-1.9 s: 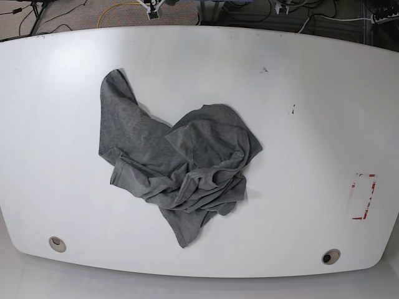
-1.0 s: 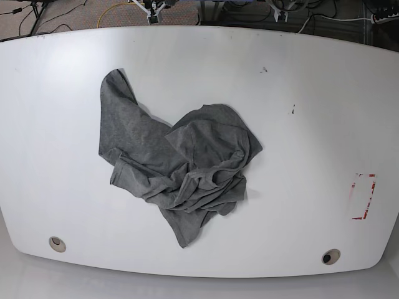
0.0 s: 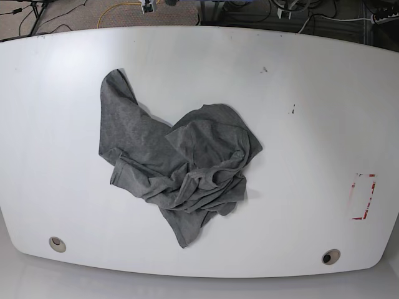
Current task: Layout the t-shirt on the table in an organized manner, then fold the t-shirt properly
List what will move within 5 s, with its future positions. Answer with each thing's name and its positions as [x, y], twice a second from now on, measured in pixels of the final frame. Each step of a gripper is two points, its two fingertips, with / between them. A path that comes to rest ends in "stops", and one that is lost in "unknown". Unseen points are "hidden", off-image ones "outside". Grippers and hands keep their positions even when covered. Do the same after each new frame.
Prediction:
robot's left gripper: outside outside outside outside [341, 36]/[319, 33] [345, 79]/[322, 77] [347, 89]/[311, 87] [336, 103]/[296, 100] stops
robot's right gripper: outside outside outside outside [152, 7]/[147, 8] [152, 45]/[146, 46] [151, 80]/[131, 84] [143, 126]/[117, 132] [173, 146]/[147, 158] [200, 160]/[179, 176] [209, 168]/[190, 184]

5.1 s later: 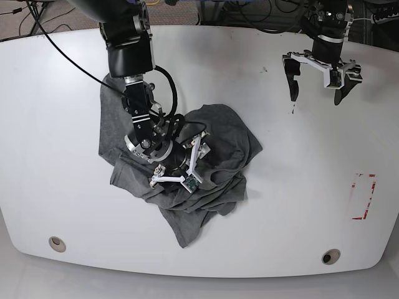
grey t-shirt: [180, 159] [180, 159] [180, 159] [180, 165] [185, 191] [193, 210] [200, 220] [206, 226] [202, 230] [197, 232] [196, 231]
robot's left gripper: [336, 104]/[297, 101] [336, 104]/[297, 101] [336, 105]/[296, 102] [324, 115]/[285, 110] [306, 141]/[266, 134] [278, 154]/[239, 143] [256, 150]/[219, 141] [225, 140]/[190, 125] [226, 133]/[191, 116] [237, 143]/[203, 128] [227, 153]/[194, 140]
robot's right gripper: [209, 170]/[190, 186] [214, 174]/[195, 189] [204, 184]/[203, 185] [199, 234]/[198, 235] outside outside outside outside outside outside outside

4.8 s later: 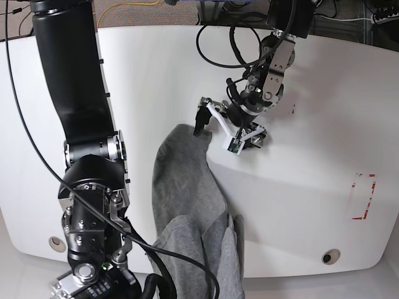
grey t-shirt: [196, 232] [196, 231] [196, 231] [196, 232] [205, 232] [211, 230] [219, 228] [229, 228] [238, 228] [241, 204] [239, 164]
robot's left gripper: [232, 151]/[199, 138] [219, 155]/[187, 143] [193, 143]/[177, 135] [192, 141]/[191, 140] [227, 147]/[225, 147] [296, 163]/[295, 163] [359, 192]/[357, 191] outside outside/[398, 255] [373, 196]/[372, 195] [365, 136]/[364, 136]
robot's right gripper: outside outside outside outside outside outside outside outside [39, 290]/[38, 290] [47, 210]/[46, 210] [68, 146]/[66, 146]

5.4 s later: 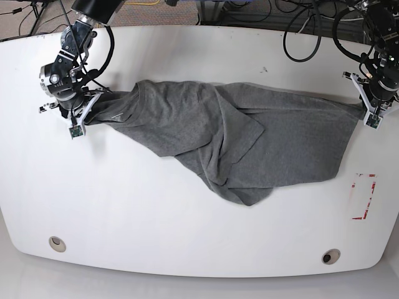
grey t-shirt: [238, 132] [239, 127] [240, 122] [241, 119] [243, 117] [245, 113] stops
robot's left gripper: [367, 111]/[366, 110] [368, 96]/[366, 95] [367, 94]/[366, 93] [371, 92]/[370, 91] [369, 78]/[368, 78] [368, 73]/[367, 72] [375, 76]/[360, 68] [383, 99]/[358, 86] [386, 148]/[360, 142] [372, 152]/[348, 147] [350, 151]/[328, 148]
robot's right gripper: [81, 118]/[80, 118] [93, 102]/[92, 102] [95, 96]/[94, 96] [95, 95]/[94, 96] [95, 95]/[94, 96] [96, 95]/[94, 96] [96, 96]/[94, 96] [96, 99]/[94, 99] [96, 102]/[94, 102] stops

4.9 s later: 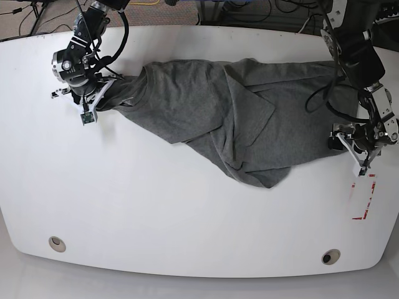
grey t-shirt: [245, 113] [244, 115] [242, 116] [239, 159] [228, 214] [218, 247] [229, 245] [226, 239] [211, 197] [205, 129] [211, 106]
robot's left gripper: [353, 152]/[331, 148] [337, 152]/[328, 151] [335, 152]/[333, 151] [359, 189]/[357, 188] [388, 241]/[386, 240] outside outside outside [390, 213]/[387, 212] [369, 137]/[367, 136] [359, 101]/[357, 100]
robot's right gripper: [95, 104]/[94, 104] [95, 107]/[94, 107] [93, 114]/[92, 114] [74, 167]/[72, 167] [32, 238]/[31, 238] [9, 297]/[7, 297] [22, 276]/[21, 276] [20, 279]/[19, 279] [35, 206]/[34, 207] [65, 123]/[64, 123] [71, 108]/[69, 108]

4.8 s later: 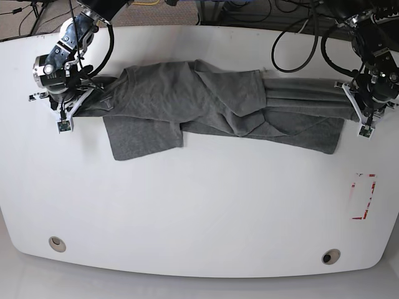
grey t-shirt: [211, 108] [212, 104] [213, 101] [213, 100] [213, 100] [213, 100] [213, 100] [214, 101] [216, 109] [218, 129] [232, 171]
robot's left gripper: [361, 112]/[359, 111] [358, 92]/[356, 91] [371, 92]/[345, 80] [378, 139]/[351, 131] [361, 150]/[336, 146] [338, 148]/[315, 141] [336, 143]/[313, 136] [328, 144]/[311, 139] [317, 146]/[316, 146] [331, 174]/[330, 174] [355, 220]/[354, 219]
robot's right gripper: [71, 109]/[69, 109] [71, 108]/[69, 108] [71, 108]/[69, 108] [70, 109]/[69, 109] [70, 109]/[69, 109] [74, 111]/[72, 111] [74, 111]/[73, 111] [74, 111]/[73, 111] [74, 111]/[73, 111] [78, 131]/[77, 132] [61, 174]/[59, 174]

